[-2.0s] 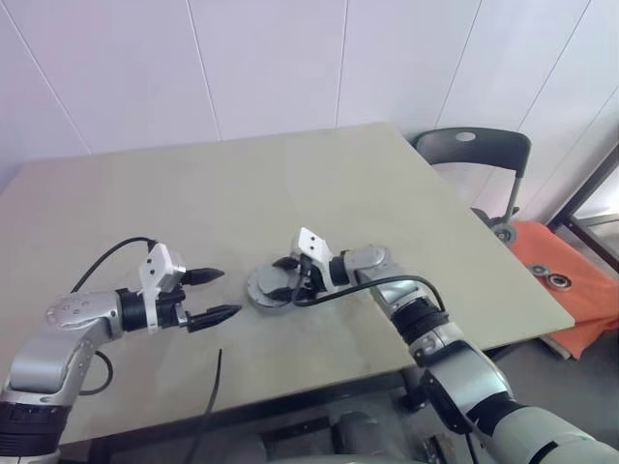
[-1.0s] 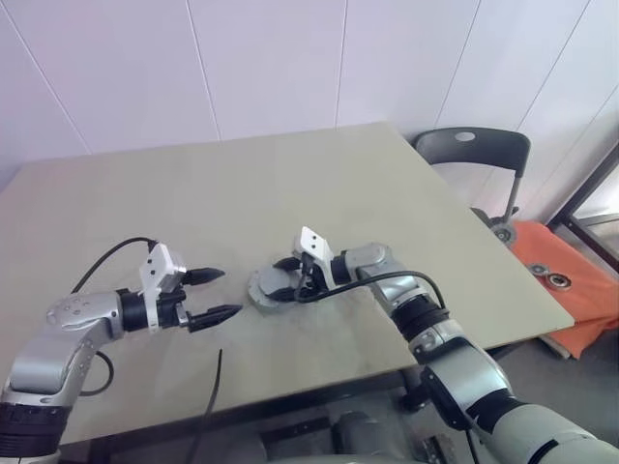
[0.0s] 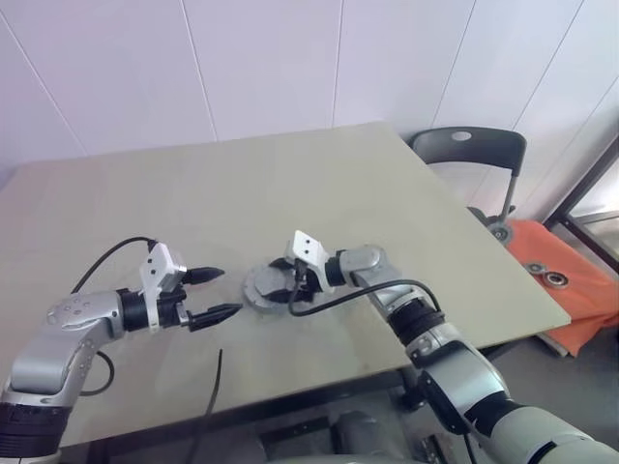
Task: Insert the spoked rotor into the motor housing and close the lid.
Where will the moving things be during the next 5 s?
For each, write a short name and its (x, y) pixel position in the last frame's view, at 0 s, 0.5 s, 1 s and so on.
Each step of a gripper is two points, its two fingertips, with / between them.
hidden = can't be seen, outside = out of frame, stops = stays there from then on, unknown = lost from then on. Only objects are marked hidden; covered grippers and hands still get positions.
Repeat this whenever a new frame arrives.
left gripper: (225, 272)/(243, 305) (225, 270)/(243, 304) (228, 262)/(248, 294) (253, 266)/(273, 297) (253, 276)/(261, 286) (258, 279)/(260, 281) (269, 280)/(271, 282) (275, 279)/(277, 281) stops

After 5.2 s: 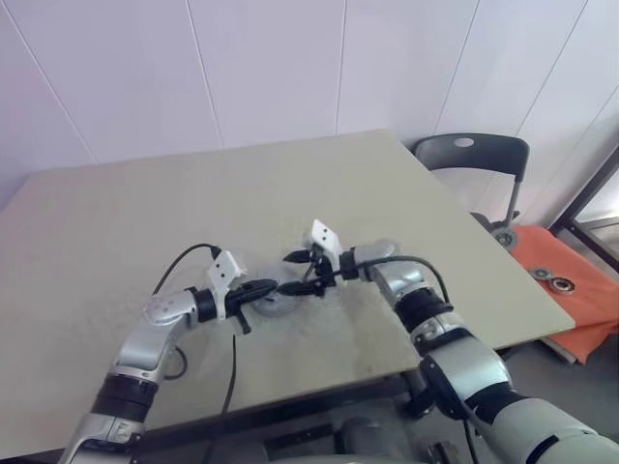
gray round lid: (274, 287) (275, 286) (276, 285) (276, 286) (275, 286) (269, 288) (263, 289) (261, 288) (258, 286) stops
gray motor housing: (274, 295) (275, 294) (276, 294) (276, 294) (275, 294) (270, 295) (264, 296) (262, 295) (259, 294) stops
left gripper: (277, 281)/(279, 284) (277, 281)/(279, 283) (278, 280)/(280, 282) (279, 280)/(281, 282) (278, 279)/(280, 281) (274, 280)/(276, 282) (271, 280)/(273, 283) (263, 282)/(265, 284) (254, 284)/(256, 286) (247, 285)/(249, 287) (247, 284)/(249, 287)
right gripper: (281, 259)/(275, 289) (298, 275)/(293, 282) (302, 292)/(296, 294) (298, 294)/(288, 295) (294, 294)/(281, 292) (291, 297)/(273, 288) (287, 300)/(265, 284) (283, 295)/(266, 283) (279, 290)/(268, 282) (275, 286)/(269, 281) (274, 285)/(267, 280)

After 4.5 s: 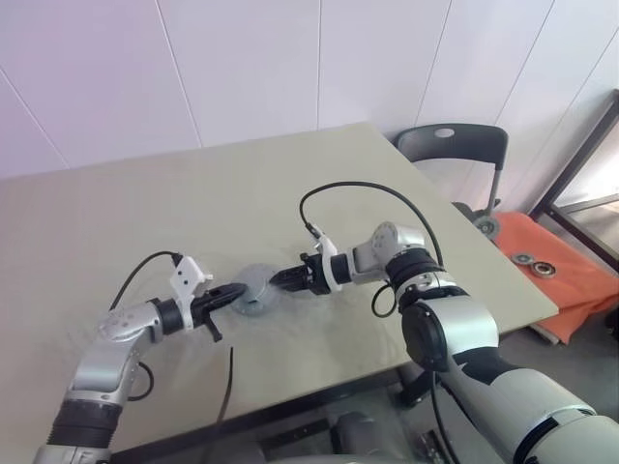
gray round lid: (255, 285) (254, 284) (252, 283) (251, 282) (250, 281) (250, 281) (250, 281) (249, 281) (249, 280) (247, 278) (243, 273)
gray motor housing: (256, 293) (255, 292) (253, 291) (252, 290) (251, 289) (251, 289) (251, 289) (250, 289) (250, 288) (248, 286) (244, 282)
left gripper: (247, 285)/(249, 287) (247, 284)/(249, 287) (244, 281)/(246, 284) (231, 270)/(233, 272) (222, 268)/(224, 270) (221, 269)/(222, 272) (221, 270)/(222, 273) (221, 272)/(222, 275) (221, 272)/(222, 274) (221, 271)/(222, 274) (213, 259)/(216, 262)
right gripper: (275, 286)/(269, 281) (274, 285)/(267, 280) (272, 284)/(265, 277) (271, 282)/(265, 273) (270, 281)/(264, 270) (270, 280)/(264, 270) (270, 280)/(264, 270) (270, 279)/(264, 269) (270, 278)/(263, 268) (268, 278)/(262, 267) (266, 276)/(259, 263)

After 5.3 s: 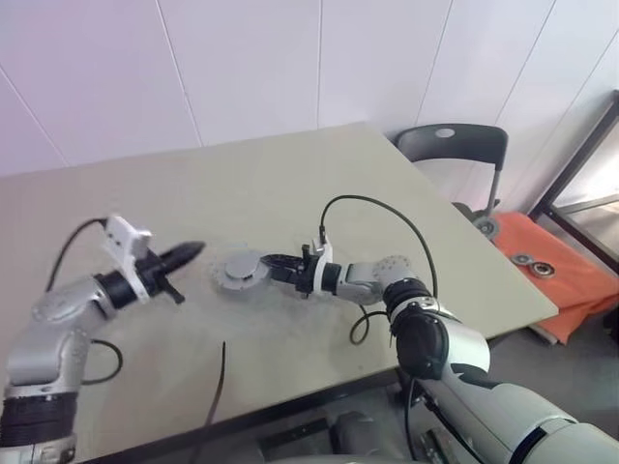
gray round lid: (241, 269) (244, 269) (242, 266) (243, 265) (246, 263) (251, 261) (251, 261) (251, 261) (251, 259) (258, 260) (269, 264)
gray motor housing: (242, 277) (245, 277) (243, 275) (244, 273) (247, 272) (252, 270) (252, 270) (252, 269) (252, 266) (259, 267) (269, 269)
left gripper: (202, 242)/(206, 245) (161, 248)/(172, 250) (182, 275)/(186, 274) (208, 282)/(210, 276) (237, 274)/(239, 262) (242, 267)/(245, 249) (243, 267)/(247, 249) (242, 264)/(246, 248) (241, 262)/(245, 246) (246, 263)/(250, 247) (255, 266)/(259, 248)
right gripper: (265, 273)/(259, 259) (266, 273)/(261, 258) (265, 271)/(259, 255) (266, 268)/(260, 253) (268, 267)/(262, 253) (270, 265)/(264, 250) (271, 265)/(265, 249) (271, 264)/(265, 248) (271, 261)/(265, 246) stops

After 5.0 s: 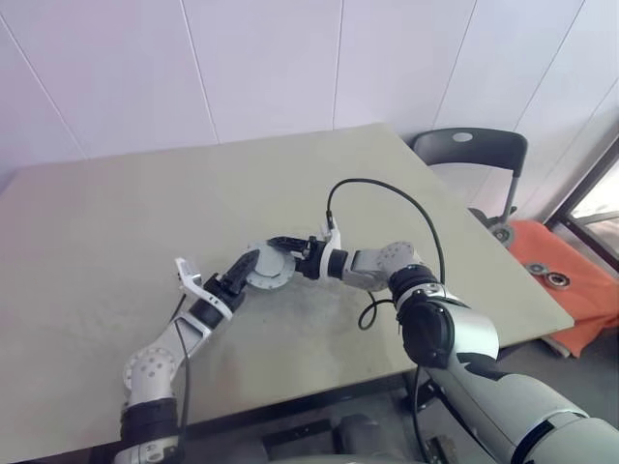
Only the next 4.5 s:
gray round lid: (269, 264) (255, 263) (241, 262) (201, 259) (147, 257) (92, 254) (82, 263) (79, 271) (72, 282) (69, 285)
gray motor housing: (269, 269) (255, 268) (242, 268) (202, 265) (148, 262) (94, 260) (84, 270) (81, 278) (74, 289) (71, 292)
left gripper: (255, 266)/(259, 248) (241, 265)/(245, 248) (227, 264)/(230, 248) (187, 261)/(189, 245) (134, 257)/(134, 242) (81, 254)/(79, 238) (74, 265)/(71, 247) (74, 273)/(71, 252) outside (50, 222)/(84, 223)
right gripper: (271, 263)/(266, 242) (269, 257)/(265, 235) (266, 251)/(264, 228) (265, 251)/(263, 229) (264, 254)/(261, 233) (263, 258)/(259, 237) (266, 256)/(261, 237) (269, 255)/(264, 237) (269, 258)/(262, 240) (270, 251)/(262, 239)

